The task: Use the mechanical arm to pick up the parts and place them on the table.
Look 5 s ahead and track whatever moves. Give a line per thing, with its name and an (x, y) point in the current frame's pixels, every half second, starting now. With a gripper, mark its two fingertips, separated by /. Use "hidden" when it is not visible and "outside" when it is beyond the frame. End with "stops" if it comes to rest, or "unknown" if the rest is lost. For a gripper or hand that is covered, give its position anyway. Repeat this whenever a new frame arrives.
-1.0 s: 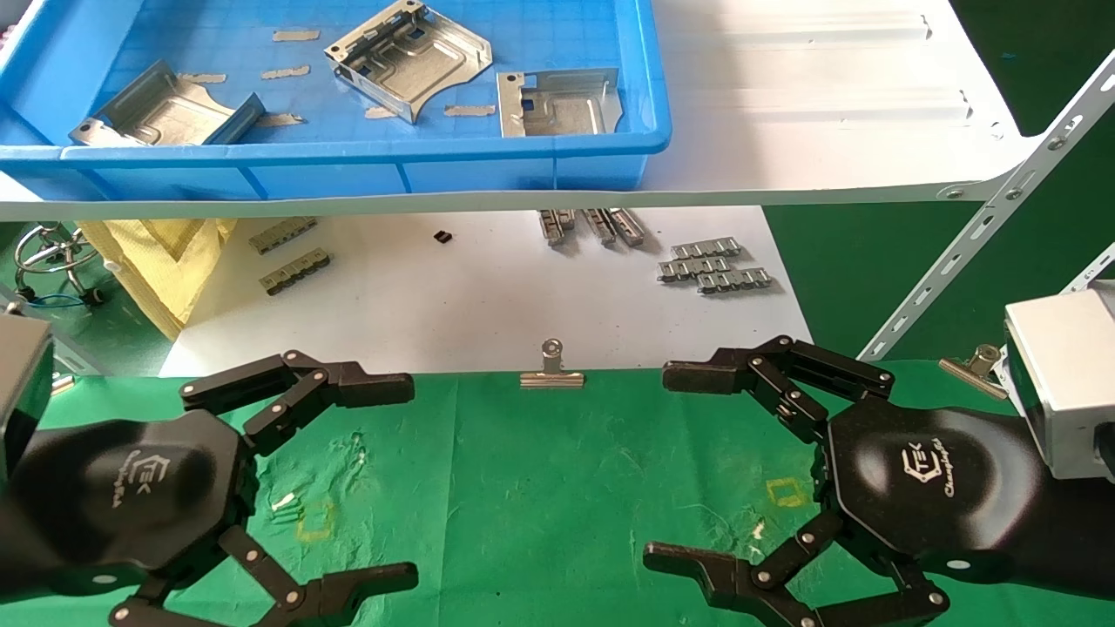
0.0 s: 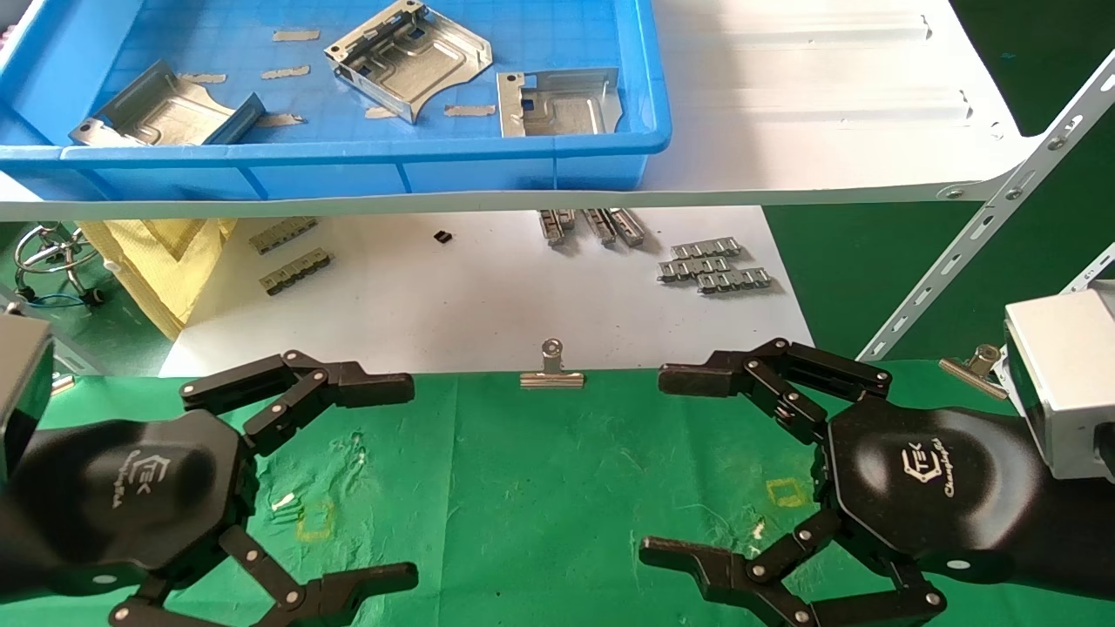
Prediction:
silver metal bracket: (409, 59) (409, 59) (409, 59) (409, 59) (409, 59) (409, 59) (409, 59) (420, 49) (437, 31) (442, 99) (382, 255)
robot's left gripper: (411, 552)/(408, 397) (411, 552)/(408, 397) (412, 553)/(408, 396) (421, 330)/(398, 201) (443, 15)/outside (429, 18)/outside (416, 37)/outside (408, 33)/(379, 8) outside (443, 10)/outside (382, 175)/(379, 156)
robot's right gripper: (654, 556)/(660, 381) (640, 529)/(645, 398) (626, 487)/(630, 430) (625, 463)/(626, 451) (625, 461)/(625, 452) (625, 461)/(625, 452) (625, 463)/(626, 450) (626, 486)/(630, 430) (639, 529)/(645, 398) (654, 556)/(660, 381) (657, 560)/(662, 379)

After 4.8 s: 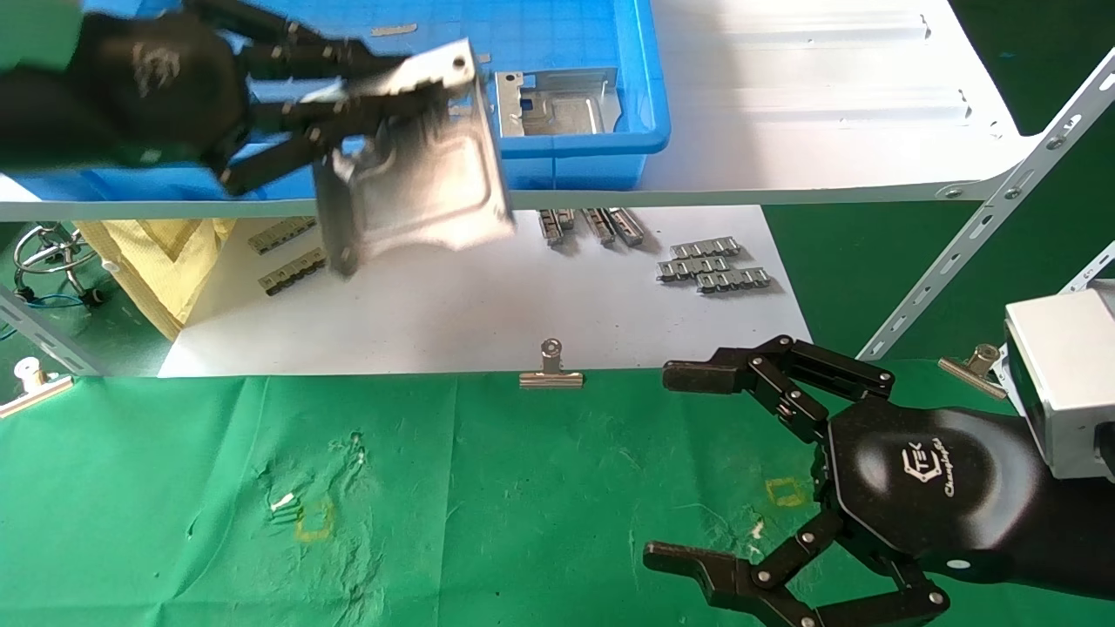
silver metal bracket: (409, 159) (340, 399) (323, 462) (311, 512) stops
robot's left gripper: (400, 73)/(395, 53) (358, 319)/(356, 303) (331, 444)/(332, 432) (332, 460)/(334, 447) (354, 403)/(348, 373) (361, 408)/(342, 354) (373, 412)/(349, 338) (387, 417)/(365, 331) (398, 444)/(381, 339) (408, 517)/(401, 378) (413, 573)/(411, 409)

